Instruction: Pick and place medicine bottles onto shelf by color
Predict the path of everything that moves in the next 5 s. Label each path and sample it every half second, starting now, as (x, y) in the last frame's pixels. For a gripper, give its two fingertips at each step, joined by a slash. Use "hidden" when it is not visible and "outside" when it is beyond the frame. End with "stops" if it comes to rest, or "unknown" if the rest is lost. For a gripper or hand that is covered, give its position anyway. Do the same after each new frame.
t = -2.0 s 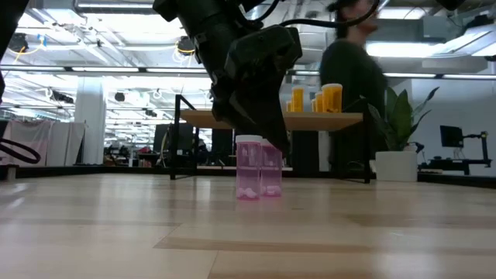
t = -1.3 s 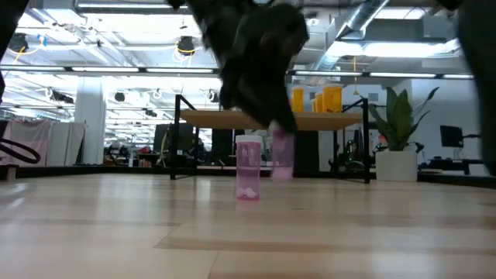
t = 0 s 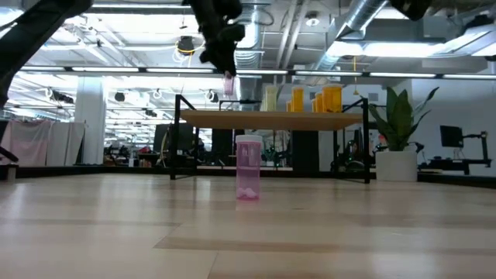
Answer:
pink medicine bottle: (229, 83) (233, 98) (234, 102) (234, 106) (236, 109) (236, 109) (236, 109) (236, 109) hidden hidden hidden
robot's left gripper: (231, 77)/(234, 75) (235, 92)/(238, 90) (236, 93)/(239, 91) (236, 101)/(238, 99) (239, 106)/(242, 104) (237, 107)/(242, 104) (230, 81)/(236, 74) (239, 22)/outside (264, 23)/outside (251, 137)/(235, 129) (263, 143)/(251, 141)
robot's right gripper: outside outside/(366, 13) outside/(367, 12) outside/(368, 11) outside/(368, 11) outside/(370, 10) outside/(373, 9) outside/(381, 1) outside outside outside

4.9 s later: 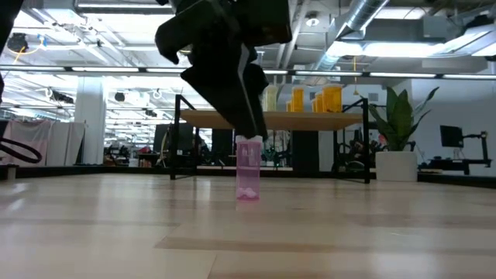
pink medicine bottle: (248, 167) (248, 167) (248, 167) (243, 132) (239, 97) (234, 61) (233, 82) (233, 94) (234, 103) stops
robot's left gripper: (262, 141)/(249, 138) (263, 154)/(252, 153) (259, 155)/(250, 155) (257, 148)/(251, 146) (262, 47)/(263, 40) (237, 56)/(239, 53) (235, 76)/(237, 73) (237, 95)/(238, 94) stops
robot's right gripper: outside outside outside outside outside outside outside/(359, 9) outside/(353, 15) stops

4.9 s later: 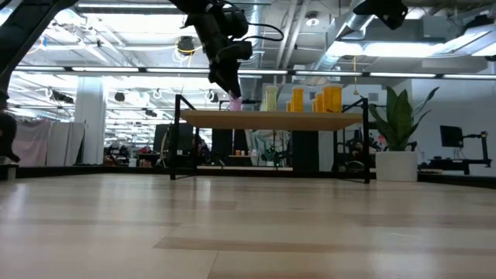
robot's left gripper: (236, 98)/(238, 96) (235, 99)/(237, 97) (236, 96)/(238, 94) (229, 57)/(230, 48) outside outside outside outside outside outside outside
robot's right gripper: outside/(354, 15) outside/(355, 15) outside/(355, 14) outside/(358, 10) outside outside outside outside stops

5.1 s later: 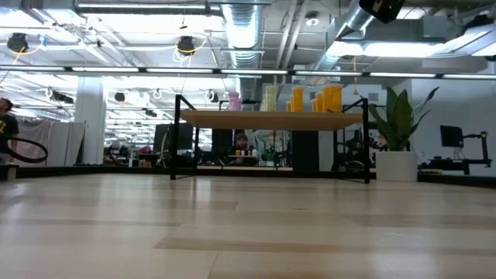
light blue medicine bottle: hidden hidden hidden (220, 46) (228, 75) (230, 86) (231, 86) (230, 87) (230, 98) stops
robot's left gripper: outside outside outside (206, 26)/(204, 19) (232, 67)/(232, 65) (229, 80)/(229, 78) (232, 78)/(232, 76) (232, 78)/(232, 76) (231, 89)/(232, 88) stops
robot's right gripper: outside outside outside outside outside/(347, 3) outside/(343, 12) outside/(339, 14) outside/(339, 13) outside/(335, 15) stops

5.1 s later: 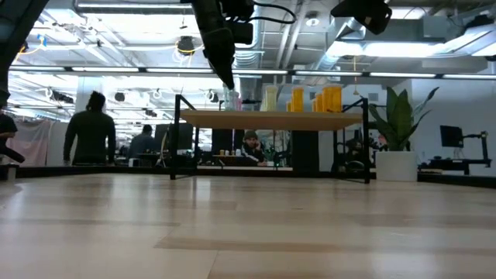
robot's left gripper: (231, 89)/(231, 87) (232, 89)/(231, 87) (243, 69)/(245, 65) (222, 2)/outside outside outside outside (128, 29)/(128, 29) (131, 38)/(131, 38) (131, 67)/(131, 67) (131, 67)/(131, 67)
robot's right gripper: outside/(333, 17) outside/(334, 17) outside/(335, 16) outside/(329, 2) outside outside (386, 15)/(386, 15) (393, 45)/(393, 46) (389, 72)/(389, 73) (383, 79)/(383, 80) (383, 80)/(383, 81)

